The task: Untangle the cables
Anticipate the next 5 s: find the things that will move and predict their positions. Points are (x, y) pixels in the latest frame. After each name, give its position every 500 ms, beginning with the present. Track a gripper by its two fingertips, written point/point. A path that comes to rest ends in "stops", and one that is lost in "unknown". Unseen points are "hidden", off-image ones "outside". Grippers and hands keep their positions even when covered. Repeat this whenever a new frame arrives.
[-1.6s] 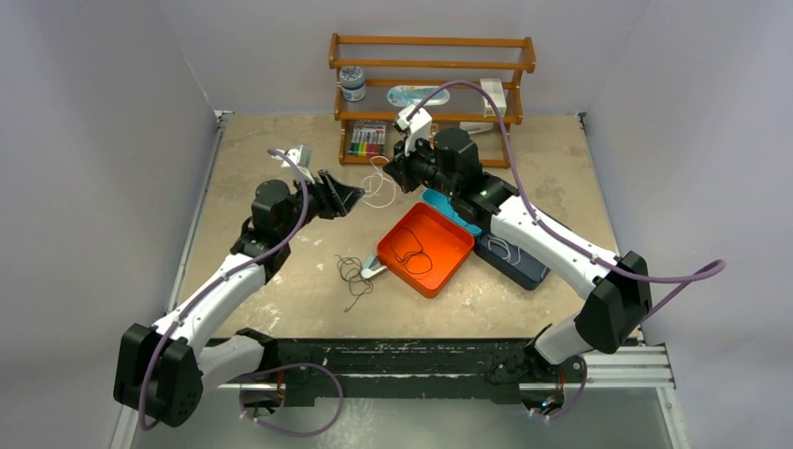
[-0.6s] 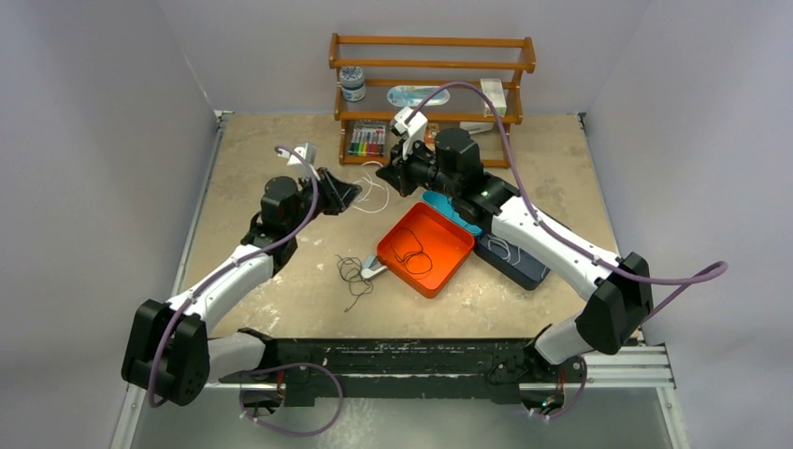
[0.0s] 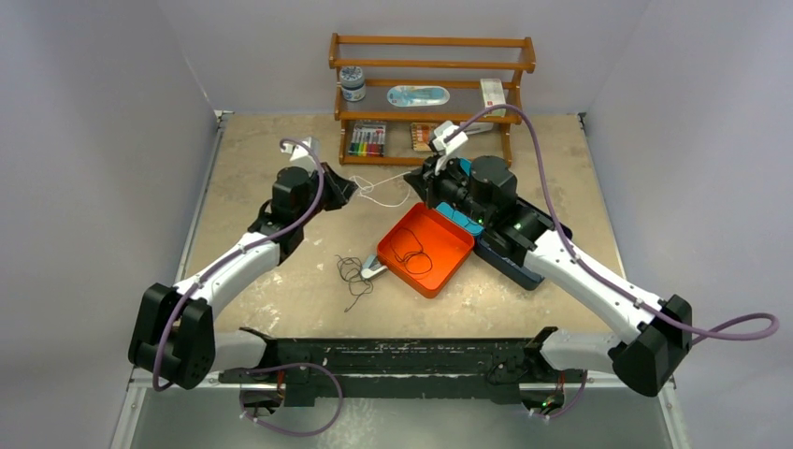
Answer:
white cable: (380, 190) (382, 185) (392, 180) (439, 185) (494, 186) (502, 193) (510, 217) (508, 226) (507, 230) stops
robot's left gripper: (353, 185)/(355, 184) (346, 190)/(351, 189) (341, 200)/(348, 198) (338, 202)/(341, 201) (331, 205)/(339, 203) (329, 200)/(340, 196) (329, 198)/(340, 194) (331, 198)/(342, 195) (331, 199)/(342, 195) (330, 201)/(343, 197) (326, 216)/(340, 211)
robot's right gripper: (407, 172)/(407, 172) (416, 161)/(416, 161) (431, 153)/(431, 153) (455, 141)/(455, 141) (518, 136)/(518, 136) (546, 156)/(546, 156) (549, 180)/(549, 180) (546, 202)/(546, 202) (532, 213)/(537, 216) (530, 202)/(542, 208) (498, 177)/(515, 179)

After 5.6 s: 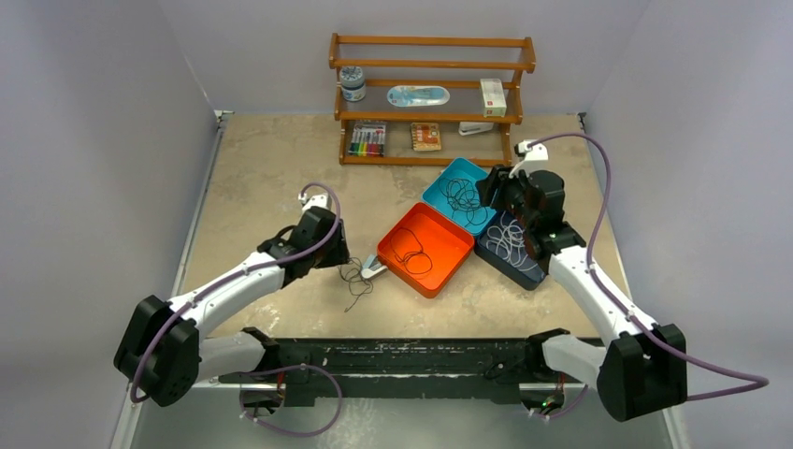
thin brown cable: (354, 278) (354, 278) (353, 278) (349, 273) (349, 269) (348, 269) (348, 270) (342, 269) (333, 254) (324, 232) (332, 223)
robot's left gripper: (328, 256)/(347, 253) (328, 263)/(347, 263) (332, 256)/(344, 257) (340, 252)/(343, 252) (336, 226)/(337, 226) (330, 237)/(345, 236) (331, 262)/(354, 261) (338, 263)/(344, 263) (332, 242)/(333, 242) (313, 212)/(314, 212) (320, 210)/(322, 209)
robot's right gripper: (478, 182)/(495, 181) (473, 184)/(489, 183) (470, 185)/(487, 183) (470, 183)/(487, 181) (474, 175)/(491, 173) (472, 175)/(489, 172) (468, 177)/(485, 174) (468, 177)/(485, 174) (468, 176)/(485, 173) (450, 186)/(465, 179) (407, 233)/(418, 224)

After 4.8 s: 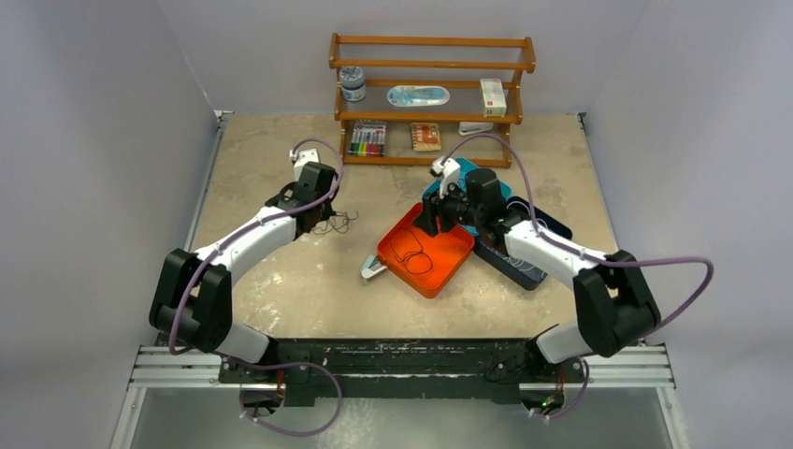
black cable: (411, 253) (411, 253) (411, 254) (408, 256) (429, 223) (450, 190) (464, 177) (465, 194) stops
robot's left gripper: (320, 209)/(321, 209) (322, 209)/(323, 209) (320, 207)/(322, 207) (320, 206)/(321, 205) (307, 217)/(328, 210) (307, 223)/(331, 213) (310, 226)/(333, 216) (313, 223)/(335, 214) (313, 223)/(336, 214) (316, 223)/(334, 216) (323, 216)/(324, 216)
robot's right gripper: (414, 221)/(426, 212) (405, 235)/(416, 226) (397, 233)/(407, 224) (402, 229)/(402, 228) (415, 207)/(415, 207) (446, 173)/(446, 173) (491, 148)/(491, 148) (480, 174)/(480, 174) (469, 197)/(471, 197) (477, 155)/(493, 155) (462, 167)/(479, 164)

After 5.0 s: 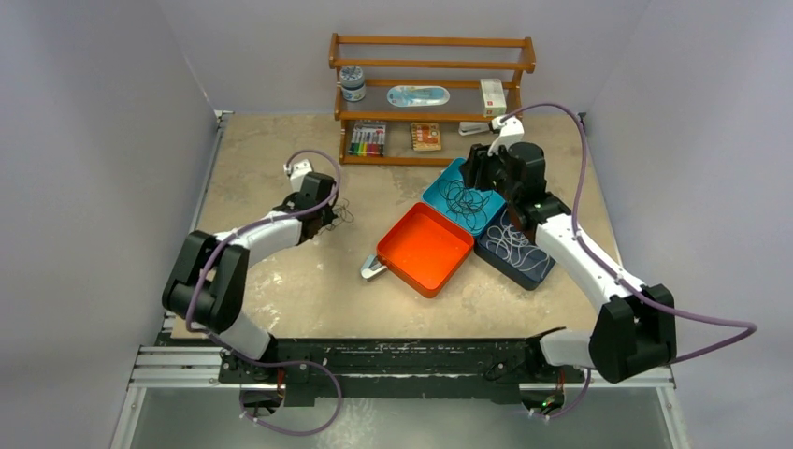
thin brown cable: (337, 216) (346, 208) (354, 211) (355, 212) (355, 212) (360, 209) (365, 207) (371, 203) (386, 195) (401, 188) (418, 184)
robot's left gripper: (323, 214)/(324, 214) (332, 205)/(334, 204) (344, 208)/(345, 207) (346, 206)/(347, 205) (346, 208)/(347, 208) (343, 208)/(345, 207) (335, 226)/(340, 224) (332, 236)/(343, 231) (333, 231)/(345, 227) (326, 225)/(341, 218) (318, 232)/(333, 222)
robot's right gripper: (460, 166)/(477, 163) (382, 200)/(395, 187) (367, 199)/(376, 187) (363, 203)/(370, 192) (363, 195)/(363, 195) (372, 172)/(372, 172) (397, 139)/(397, 139) (428, 127)/(428, 127) (471, 119)/(471, 119) (511, 117)/(511, 117) (580, 122)/(580, 122)

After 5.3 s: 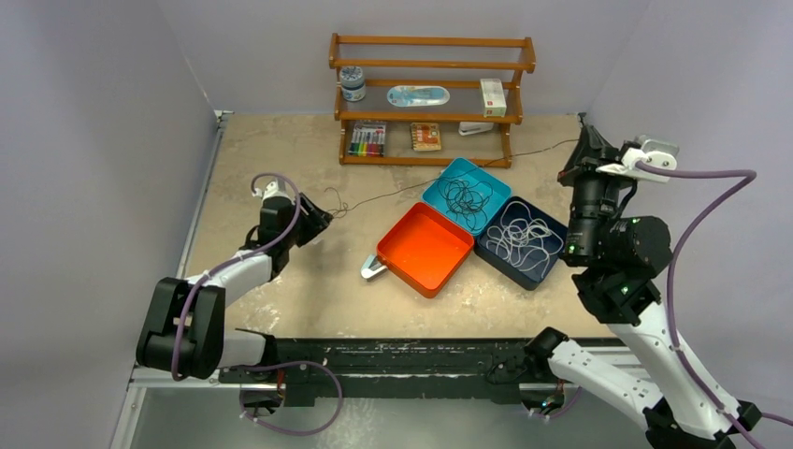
thin brown cable: (428, 181) (518, 175) (571, 164) (541, 140) (505, 118) (387, 157) (387, 159) (400, 156) (406, 157) (407, 160) (410, 162)
robot's left gripper: (316, 226)/(330, 216) (309, 232)/(317, 225) (307, 230)/(319, 220) (314, 207)/(328, 197) (319, 188)/(332, 179) (320, 186)/(333, 179) (329, 192)/(341, 185) (366, 202)/(383, 203) (381, 207)/(402, 215) (388, 206)/(399, 210) (386, 182)/(387, 183)
robot's right gripper: (588, 122)/(588, 122) (654, 136)/(654, 136) (612, 122)/(612, 122) (588, 53)/(588, 53) outside (441, 6)/(441, 6) (445, 36)/(445, 36) (446, 37)/(446, 37) (443, 42)/(443, 42) (441, 45)/(441, 45) (460, 67)/(460, 67)

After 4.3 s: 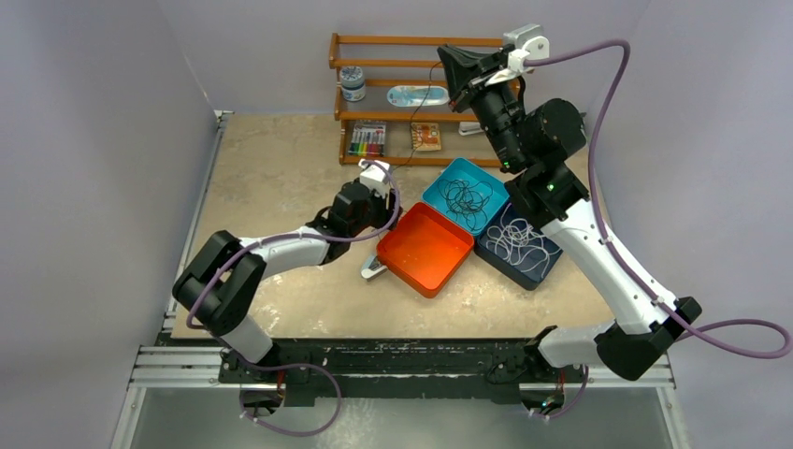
thin brown cable: (405, 159) (409, 161) (412, 164) (422, 194) (420, 217) (417, 226) (419, 242) (420, 250) stops
robot's left gripper: (382, 202)/(402, 209) (390, 201)/(391, 201) (395, 166)/(397, 167) (414, 204)/(416, 204) (399, 216)/(420, 224) (370, 208)/(393, 211) (377, 195)/(400, 195) (383, 196)/(404, 197) (381, 194)/(402, 194) (374, 193)/(395, 193) (374, 194)/(395, 194)
robot's right gripper: (442, 44)/(442, 44) (445, 55)/(445, 55) (485, 88)/(485, 88) (477, 121)/(477, 121) (470, 144)/(470, 144) (454, 165)/(454, 165) (435, 209)/(435, 209) (429, 213)/(429, 213) (416, 194)/(416, 194) (414, 204)/(414, 204) (429, 227)/(429, 227)

